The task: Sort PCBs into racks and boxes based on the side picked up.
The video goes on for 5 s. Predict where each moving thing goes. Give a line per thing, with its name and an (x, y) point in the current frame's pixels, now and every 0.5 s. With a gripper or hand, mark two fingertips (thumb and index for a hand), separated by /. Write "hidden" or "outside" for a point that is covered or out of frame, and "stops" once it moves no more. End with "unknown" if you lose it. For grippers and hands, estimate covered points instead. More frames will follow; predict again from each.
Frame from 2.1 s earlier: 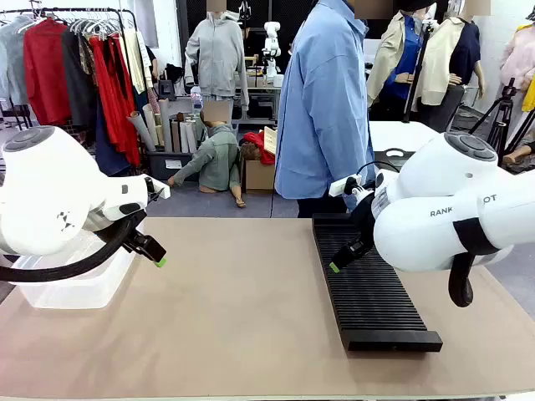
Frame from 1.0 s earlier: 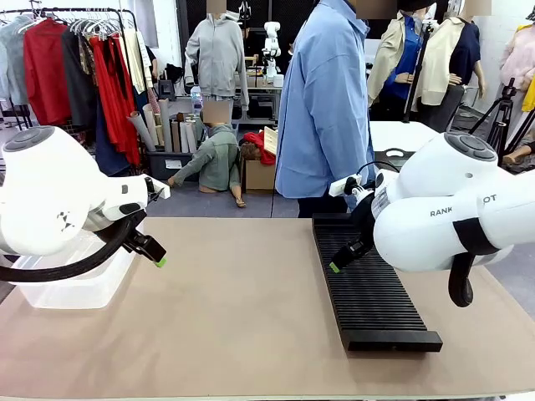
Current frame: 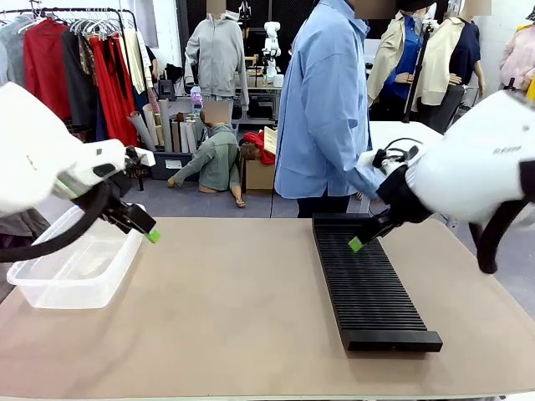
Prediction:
black tray: (401, 166) (410, 153) (405, 147) (364, 155) (304, 165) (250, 177) (241, 183) (262, 184) (264, 187) (260, 191) (257, 192)
larger green circuit board: hidden hidden hidden (349, 158) (280, 167) (227, 180) (224, 178) (236, 177) (248, 170) (250, 189) (249, 193)
smaller green circuit board: hidden hidden hidden (374, 153) (323, 166) (274, 175) (267, 182) (287, 185) (290, 190) (287, 191) (284, 191)
hand on the left: outside outside (396, 155)/(391, 162) (327, 151)/(318, 160) (269, 150)/(250, 160) (244, 173)/(204, 182) (225, 175)/(203, 174) (233, 170)/(246, 165) (247, 165)/(256, 161) (249, 180)/(256, 175) (248, 183)/(254, 179)
hand on the right: outside (386, 130)/(382, 136) (398, 131)/(393, 136) (390, 143)/(385, 150) (352, 157)/(352, 166) (308, 161)/(305, 172) (299, 170)/(299, 180) (321, 175)/(319, 186) (324, 181)/(323, 193) (319, 181)/(318, 192) (316, 180)/(315, 192)
robot's left gripper: (157, 239)/(132, 230) (139, 196)/(130, 204) (96, 184)/(97, 207) (67, 182)/(71, 208) (62, 172)/(67, 196) (60, 175)/(63, 197) stops
robot's right gripper: (379, 235)/(353, 246) (387, 206)/(371, 202) (421, 195)/(425, 172) (471, 207)/(490, 179) (476, 206)/(495, 181) (482, 207)/(496, 183) (480, 209)/(493, 186) stops

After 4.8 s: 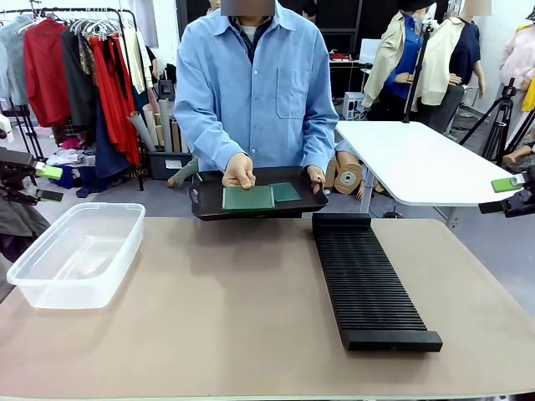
larger green circuit board: (248, 197) (249, 186) (247, 185) (249, 190) (252, 193) stops
hand on the left: (247, 187)/(253, 183) (248, 177)/(254, 174) (247, 175)/(253, 172) (249, 180)/(256, 176) (252, 183)/(259, 179) stops
hand on the right: (317, 181)/(315, 193) (316, 179)/(314, 190) (318, 179)/(316, 190) (323, 183)/(321, 195) (329, 183)/(327, 195) (327, 182)/(326, 195) outside outside outside outside outside
robot's right gripper: (480, 210)/(492, 187) (477, 211)/(489, 188) (433, 204)/(444, 179) (377, 194)/(384, 169) (336, 197)/(339, 172) (315, 200)/(318, 177) (294, 197)/(295, 176) (276, 201)/(276, 181) (265, 203)/(264, 184) (262, 197)/(261, 188) (261, 192)/(261, 192)

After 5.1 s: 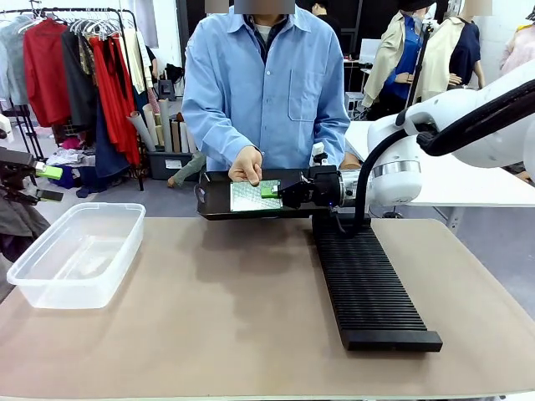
black tray: (265, 194) (264, 194) (264, 194) (263, 193) (262, 192) (256, 189) (248, 193) (241, 194) stops
larger green circuit board: (256, 195) (256, 196) (257, 196) (257, 196) (257, 196) (257, 196) (258, 197) (283, 194) (318, 205) (349, 216) (357, 216)
hand on the left: (255, 184)/(260, 180) (255, 184)/(261, 180) (239, 186)/(241, 187) (212, 187)/(208, 197) (196, 186)/(196, 198) (192, 181)/(193, 192) (186, 185)/(187, 197) (179, 185)/(180, 197) stops
hand on the right: outside outside outside outside outside outside (307, 179)/(308, 192) (301, 183)/(301, 196) (300, 185)/(299, 198) stops
robot's right gripper: (261, 193)/(261, 192) (261, 194)/(261, 193) (261, 194)/(261, 193) (261, 194)/(261, 193) (261, 194)/(261, 193) (261, 194)/(261, 193) (263, 194)/(263, 193) (285, 191)/(286, 191) (322, 201)/(322, 201) (361, 217)/(362, 217) (366, 211)/(367, 212)

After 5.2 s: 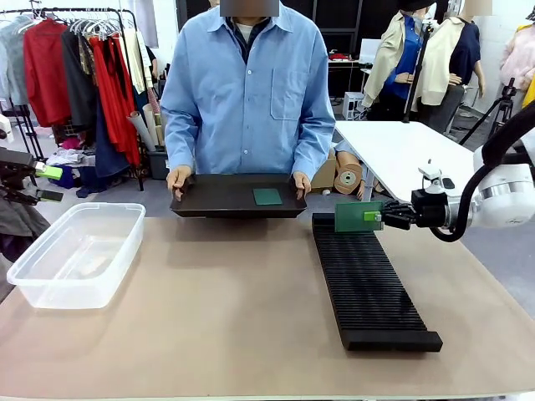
larger green circuit board: (359, 216) (353, 228) (353, 235) (356, 239) stops
hand on the right: (300, 187)/(299, 199) (299, 186)/(298, 198) (298, 185)/(298, 197) (298, 185)/(298, 197) (298, 185)/(297, 196) (298, 185)/(297, 196) (298, 185)/(297, 196) (298, 183)/(298, 196) (298, 181)/(299, 195) (254, 180)/(284, 190) (259, 189)/(285, 194)
robot's right gripper: (365, 215)/(365, 215) (362, 227)/(363, 227) (359, 231)/(359, 232) (363, 237)/(363, 237) (362, 240)/(363, 241) (362, 241)/(362, 241) (362, 241)/(362, 242) (360, 245)/(362, 248) (360, 242)/(365, 252) (366, 233)/(374, 250) (367, 232)/(376, 249)

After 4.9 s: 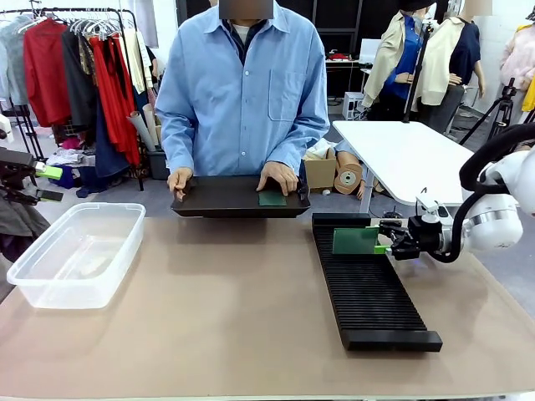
black tray: (240, 196) (239, 196) (239, 195) (240, 194) (241, 193) (242, 193) (245, 193) (251, 193) (251, 194) (245, 195) (239, 195)
smaller green circuit board: (272, 198) (269, 194) (268, 192) (268, 190) (267, 188) (266, 187) (267, 180) (263, 167) (251, 164) (232, 179) (229, 185)
hand on the left: (179, 188)/(180, 200) (177, 187)/(179, 199) (177, 187)/(179, 198) (178, 187)/(180, 198) (179, 186)/(180, 197) (182, 185)/(182, 196) (185, 184)/(185, 195) (192, 183)/(191, 195) (192, 184)/(192, 195) (185, 187)/(185, 200) (177, 188)/(179, 200)
hand on the right: (257, 190)/(286, 195) (263, 189)/(284, 191) (263, 186)/(275, 186) (262, 182)/(265, 180) (262, 179)/(258, 176) (263, 177)/(257, 175) (264, 171)/(256, 169) (262, 159)/(253, 157) (252, 155)/(242, 151) (233, 165)/(222, 157) (230, 170)/(217, 161)
robot's right gripper: (367, 231)/(376, 248) (367, 232)/(375, 249) (367, 232)/(375, 249) (367, 232)/(375, 249) (370, 228)/(379, 245) (376, 203)/(389, 217) (380, 203)/(396, 201) (375, 207)/(385, 181) (376, 217)/(377, 191) stops

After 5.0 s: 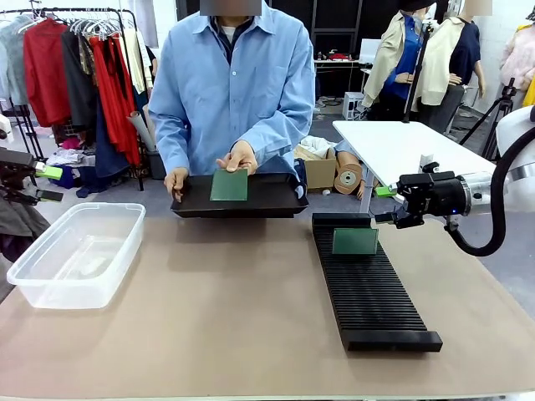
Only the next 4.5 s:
robot's left gripper: (60, 176)/(62, 197) (77, 168)/(79, 190) (139, 164)/(137, 185) (183, 169)/(181, 189) (204, 168)/(204, 188) (220, 163)/(220, 183) (234, 170)/(236, 190) (237, 173)/(238, 188) (240, 180)/(240, 185) (240, 183)/(240, 183)

